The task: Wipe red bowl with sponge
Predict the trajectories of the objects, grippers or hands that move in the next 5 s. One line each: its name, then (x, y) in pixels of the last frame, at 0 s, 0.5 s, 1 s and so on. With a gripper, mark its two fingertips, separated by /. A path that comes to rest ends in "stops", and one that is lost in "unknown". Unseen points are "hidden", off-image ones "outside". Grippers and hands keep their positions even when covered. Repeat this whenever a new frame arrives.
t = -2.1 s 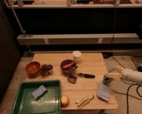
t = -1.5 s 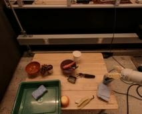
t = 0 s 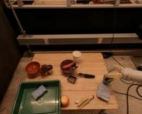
robot's right gripper: (113, 67)/(107, 75) (102, 65)/(98, 76) (86, 71)/(85, 87) (70, 83)/(74, 103) (69, 84)/(74, 103) (62, 78)/(69, 97) (45, 74)/(56, 91) (26, 74)/(39, 87) (21, 75)/(33, 87) (22, 76)/(34, 88) (26, 81)/(37, 92)

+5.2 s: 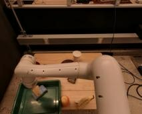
blue sponge: (40, 92) (40, 92) (40, 92) (40, 92) (40, 93) (40, 93) (40, 93) (40, 93) (40, 93) (38, 90) (35, 85)
robot's right gripper: (27, 83)/(39, 94) (33, 89)/(44, 99) (33, 89)/(44, 99) (33, 89)/(45, 99) (33, 88)/(45, 96) (34, 89)/(44, 95) (38, 91)/(40, 93) (38, 92)/(39, 92) (38, 92)/(39, 92) (37, 89)/(38, 90) (33, 84)/(34, 84)

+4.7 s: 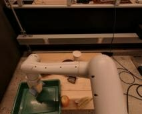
blue sponge: (37, 88) (33, 83) (33, 83) (33, 83) (33, 83) (33, 83) (33, 83) (34, 83) (39, 83) (44, 82) (46, 78)
robot's right gripper: (35, 87)/(36, 88) (33, 83)/(34, 84) (33, 83)/(34, 84) (33, 83)/(34, 84) (33, 83)/(34, 84) (33, 83)/(34, 84) (33, 83)/(34, 84) (34, 83)/(35, 84) (39, 83)/(39, 84) (43, 82)/(43, 83) (44, 78)/(44, 79)

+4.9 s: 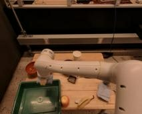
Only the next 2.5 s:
blue sponge: (45, 79) (49, 74) (49, 73) (45, 70) (41, 66) (37, 62)
robot's right gripper: (44, 79)/(44, 80) (47, 73)/(47, 74) (48, 72)/(48, 72) (43, 67)/(42, 67) (39, 59)/(38, 59) (37, 59)/(36, 59)

